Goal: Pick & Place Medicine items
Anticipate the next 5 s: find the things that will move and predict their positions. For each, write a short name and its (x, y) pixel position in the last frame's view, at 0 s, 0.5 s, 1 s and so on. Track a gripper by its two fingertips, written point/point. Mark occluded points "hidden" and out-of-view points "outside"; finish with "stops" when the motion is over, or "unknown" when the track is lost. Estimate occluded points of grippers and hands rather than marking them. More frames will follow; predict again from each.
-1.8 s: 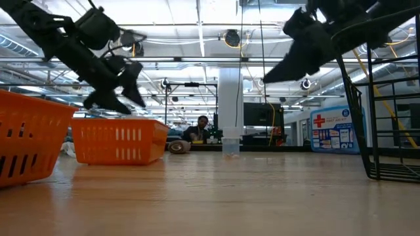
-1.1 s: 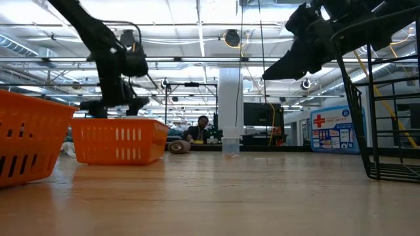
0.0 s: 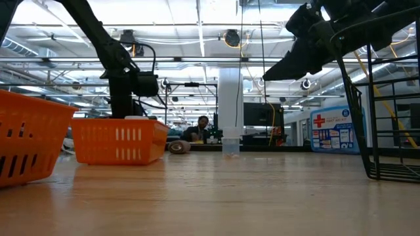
blue patterned cloth gown with white ties: (100, 141) (108, 125) (123, 76) (152, 40) (162, 34) (161, 47) (174, 48) (177, 52) (180, 49) (189, 36) (217, 3)
robot's left gripper: (116, 159)/(119, 160) (122, 126)/(123, 126) (136, 67)/(137, 66) (169, 16)/(169, 14) outside (171, 36)/(170, 36) (182, 42)/(181, 42) (184, 43)/(183, 43) (184, 42)/(184, 42) (178, 15)/(178, 14) outside
robot's right gripper: (268, 72)/(266, 75) (268, 72)/(266, 75) (266, 68)/(264, 71) (260, 54)/(259, 59) (257, 44)/(256, 50) (254, 21)/(251, 39) outside/(229, 34) (213, 22)/(217, 50) (212, 25)/(212, 32) (223, 9)/(223, 11) outside

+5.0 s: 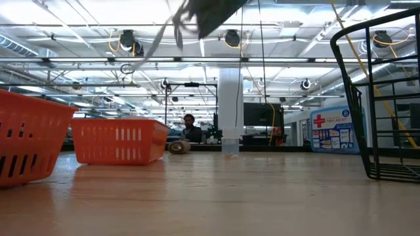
blue patterned cloth gown with white ties: (217, 3) (331, 10) (384, 43) (413, 36) (417, 32) (414, 35) (403, 63) (394, 95) (392, 99) (392, 100) (395, 116)
robot's left gripper: outside outside (176, 8)/(178, 4) (176, 14)/(179, 10) (178, 12)/(182, 9) (181, 16)/(184, 13) stops
robot's right gripper: outside outside outside outside outside outside outside outside outside/(394, 53) outside outside

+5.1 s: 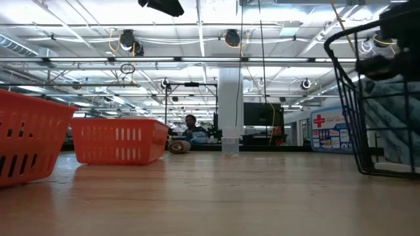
blue patterned cloth gown with white ties: (395, 121) (394, 124) (393, 127) stops
robot's left gripper: (181, 16)/(184, 13) (181, 16)/(184, 13) (180, 17)/(185, 13) (196, 11)/(198, 5) (200, 25)/(203, 20) (192, 65)/(198, 61) (201, 83)/(208, 79) (217, 107)/(223, 106) (219, 134)/(232, 134) (228, 145)/(240, 147) (232, 141)/(242, 142)
robot's right gripper: outside outside outside outside (306, 13)/(306, 13) (306, 39)/(306, 39) (311, 48)/(311, 48) (311, 52)/(311, 52) stops

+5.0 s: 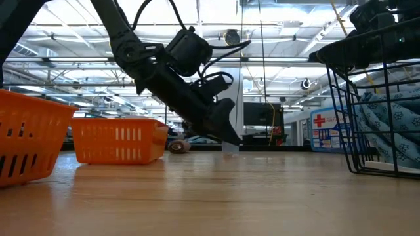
clear plastic pill bottle: (230, 142) (230, 142) (231, 142) (239, 108) (238, 85) (232, 68) (206, 50) (206, 34) stops
robot's left gripper: (232, 141)/(242, 142) (231, 154)/(242, 156) (234, 155)/(241, 157) (239, 134)/(245, 134) (254, 91)/(259, 89) (247, 89)/(251, 87) (206, 70)/(209, 66) (217, 45)/(221, 39) stops
robot's right gripper: (311, 52)/(311, 52) (311, 52)/(311, 52) (311, 52)/(311, 52) (311, 52)/(311, 52) (304, 51)/(304, 51) (297, 61)/(297, 61) (296, 54)/(296, 54) (269, 35)/(266, 45) (224, 29)/(221, 42) (213, 24)/(210, 37) (210, 34)/(209, 40)

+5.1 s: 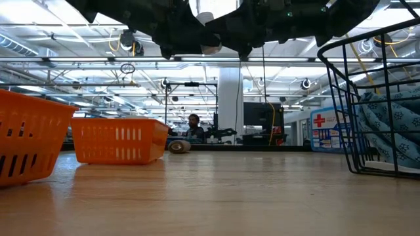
clear plastic pill bottle: (208, 33) (211, 45) (214, 55) stops
robot's left gripper: (217, 47)/(220, 40) (201, 52)/(207, 30) (200, 36)/(203, 15) (215, 58)/(214, 47) (212, 51)/(212, 40) (212, 53)/(213, 42) (215, 56)/(216, 50) (215, 53)/(215, 48) (216, 52)/(216, 47) (213, 49)/(213, 43) (214, 48)/(214, 42)
robot's right gripper: (210, 34)/(209, 40) (211, 40)/(210, 45) (216, 54)/(214, 59) stops

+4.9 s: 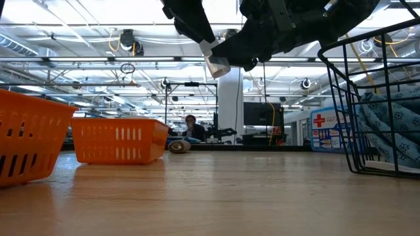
clear plastic pill bottle: (215, 58) (216, 58) (180, 52) (162, 87) (146, 117) (142, 126) (139, 135) (138, 138) stops
robot's left gripper: (214, 48)/(214, 42) (216, 51)/(216, 46) (185, 43)/(184, 40) (154, 70)/(152, 68) (152, 108)/(150, 106) (149, 122)/(149, 120) (148, 129)/(147, 127) (149, 129)/(149, 126) (170, 94)/(171, 90) (174, 100)/(191, 97) (176, 137)/(194, 137)
robot's right gripper: (217, 55)/(215, 60) (217, 56)/(216, 61) (225, 45)/(221, 57) (234, 32)/(229, 45) (234, 32)/(229, 45) (234, 32)/(229, 45) (234, 32)/(229, 45) (234, 32)/(229, 45) (234, 33)/(229, 46) stops

